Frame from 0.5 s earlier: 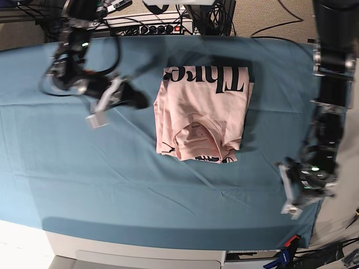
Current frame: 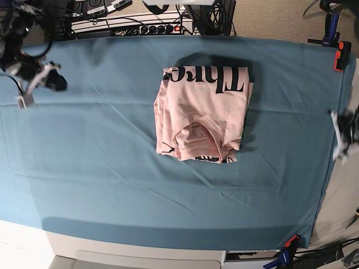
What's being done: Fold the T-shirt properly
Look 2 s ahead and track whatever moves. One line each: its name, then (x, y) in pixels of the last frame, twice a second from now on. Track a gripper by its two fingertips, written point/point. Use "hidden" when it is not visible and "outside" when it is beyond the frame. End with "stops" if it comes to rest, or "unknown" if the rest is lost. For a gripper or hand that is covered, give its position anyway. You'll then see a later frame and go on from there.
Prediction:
robot's left gripper: (344, 130)/(340, 128) (308, 47)/(305, 43) outside outside outside
robot's right gripper: (68, 84)/(68, 84) (53, 59)/(53, 59) (57, 48)/(57, 48) outside outside

